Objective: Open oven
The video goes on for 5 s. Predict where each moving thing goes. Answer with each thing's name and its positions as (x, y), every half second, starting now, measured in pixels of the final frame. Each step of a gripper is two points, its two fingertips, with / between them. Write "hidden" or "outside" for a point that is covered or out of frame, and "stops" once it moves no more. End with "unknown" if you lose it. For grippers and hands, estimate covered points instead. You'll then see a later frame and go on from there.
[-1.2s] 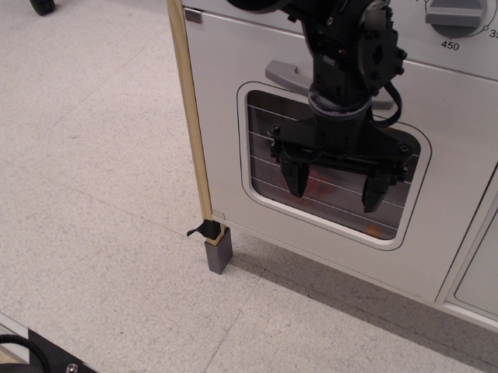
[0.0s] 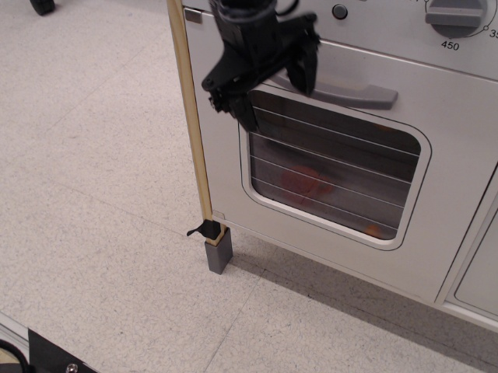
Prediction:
white oven door with window and gray handle: (331, 158) (331, 158) (331, 158) (330, 161) (324, 178) (321, 182) (317, 186) (317, 186) (314, 188) (303, 197) (267, 216)
black robot gripper: (252, 131)/(307, 94) (281, 133)/(321, 89) (304, 131)/(334, 84) (300, 140)/(331, 89) (273, 155)/(311, 103) (263, 143)/(308, 96) (252, 131)/(304, 88) (313, 135)/(363, 89) (341, 150)/(390, 102) (313, 173)/(367, 124) (238, 189)/(306, 150)

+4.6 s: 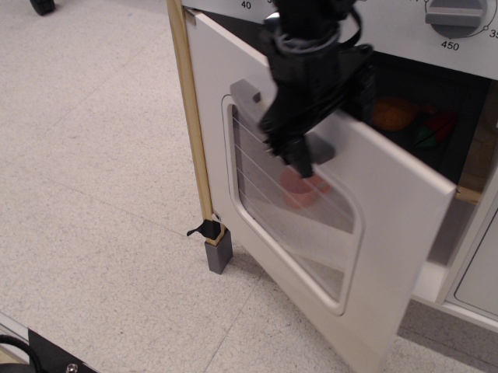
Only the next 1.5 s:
white oven door with window and gray handle: (300, 200) (259, 220) (191, 226) (159, 228)
black robot gripper: (307, 176)/(363, 127) (220, 193)/(292, 156) (129, 189)/(201, 174) (90, 171)/(157, 174)

